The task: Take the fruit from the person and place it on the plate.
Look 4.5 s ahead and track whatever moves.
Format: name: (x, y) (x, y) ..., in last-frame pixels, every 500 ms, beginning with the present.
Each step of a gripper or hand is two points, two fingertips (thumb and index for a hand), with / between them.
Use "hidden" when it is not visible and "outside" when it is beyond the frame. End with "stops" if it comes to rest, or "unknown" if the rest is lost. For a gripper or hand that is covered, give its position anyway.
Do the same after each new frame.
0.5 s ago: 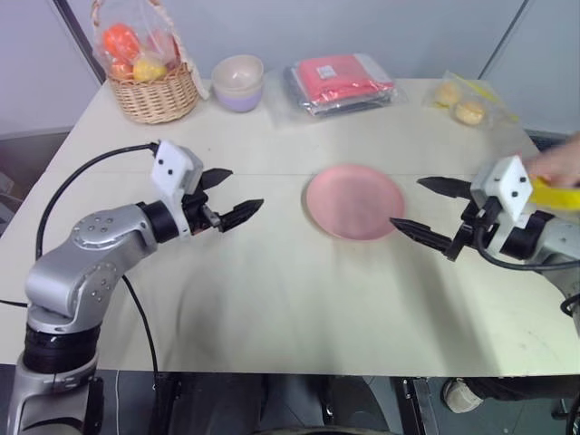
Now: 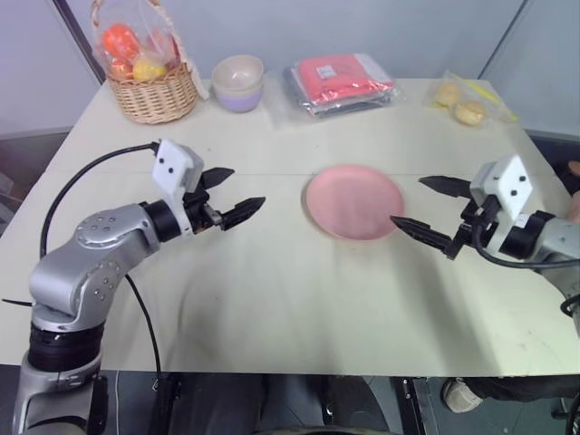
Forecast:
yellow banana: hidden hidden (541, 130) (402, 84) (308, 74) (255, 70) (277, 88) (324, 104) (353, 167) (349, 187)
left gripper: (235, 170)/(266, 198) (236, 169)/(266, 196) (236, 168)/(267, 195) (238, 145)/(270, 166) (240, 109)/(274, 121) (246, 88)/(279, 94) (269, 109)/(290, 114) (312, 125)/(327, 130) (341, 175)/(354, 183) (343, 175)/(366, 192)
right gripper: (419, 179)/(390, 217) (419, 179)/(390, 216) (419, 179)/(390, 216) (417, 176)/(388, 213) (415, 172)/(386, 209) (417, 173)/(386, 211) (421, 178)/(389, 215) (428, 188)/(392, 222) (438, 193)/(400, 227) (445, 193)/(403, 227)
human hand: outside outside (506, 145)/(489, 136) (407, 74)/(382, 61) (315, 55)/(297, 41) (272, 49)/(260, 32) (342, 79)/(331, 59) (507, 179)/(491, 172) (550, 203)/(553, 195) (556, 212)/(564, 221)

